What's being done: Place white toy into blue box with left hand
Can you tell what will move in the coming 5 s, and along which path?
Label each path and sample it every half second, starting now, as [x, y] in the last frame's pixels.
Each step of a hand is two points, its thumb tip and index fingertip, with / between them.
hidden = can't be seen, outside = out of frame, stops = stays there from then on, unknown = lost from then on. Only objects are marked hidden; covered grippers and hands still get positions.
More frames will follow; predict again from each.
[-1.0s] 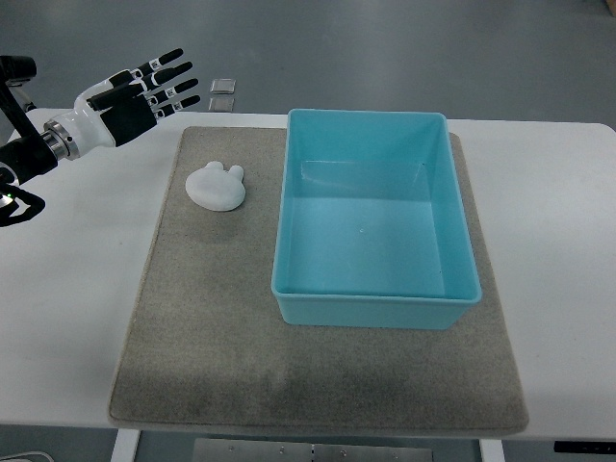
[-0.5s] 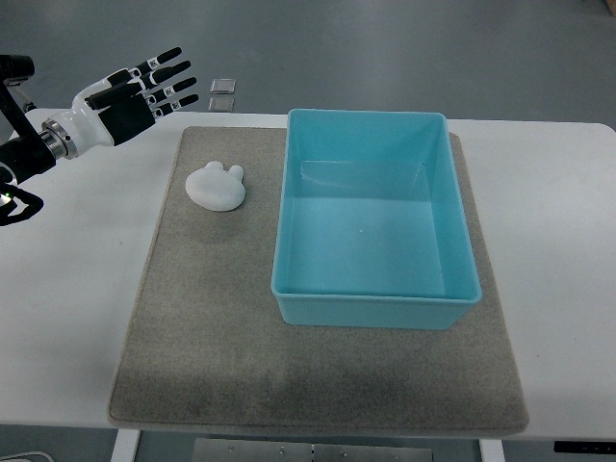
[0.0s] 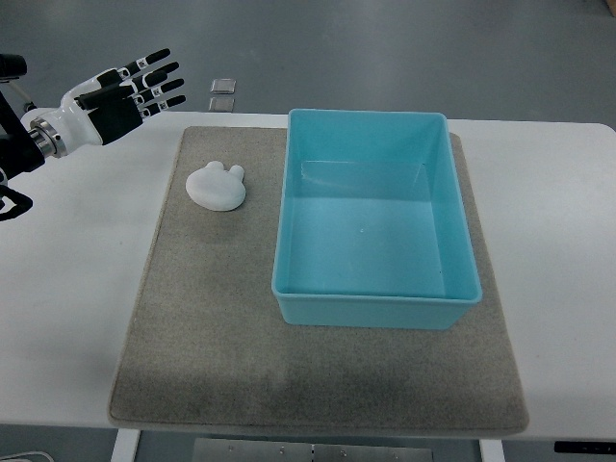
white bunny toy: [216, 188] [216, 188] [216, 188] [216, 188] [216, 188] [215, 188] [214, 188] [214, 189] [215, 186] [224, 142] [235, 86]
black and white robot hand: [166, 75]/[169, 51] [170, 125]/[181, 81] [174, 174]/[193, 112] [178, 195]/[211, 129] [193, 210]/[236, 152] [197, 213]/[237, 161] [200, 217]/[238, 171] [203, 220]/[240, 180] [214, 205]/[233, 163] [225, 157]/[239, 112] [238, 102]/[251, 53]

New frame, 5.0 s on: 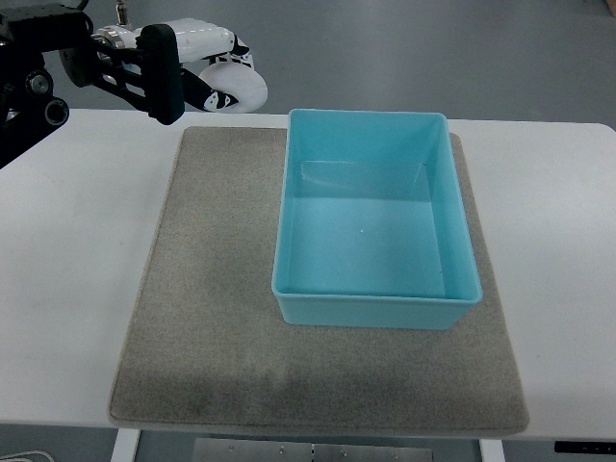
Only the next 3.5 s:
white bunny toy: [234, 85] [310, 146] [334, 178] [345, 203] [355, 228] stops
black and white robot hand: [237, 101]/[249, 52] [311, 163]/[334, 116] [304, 148]/[326, 97] [278, 113]/[295, 57] [251, 79]/[264, 17] [204, 57]/[212, 14] [170, 47]/[176, 23] [170, 55]/[176, 32]

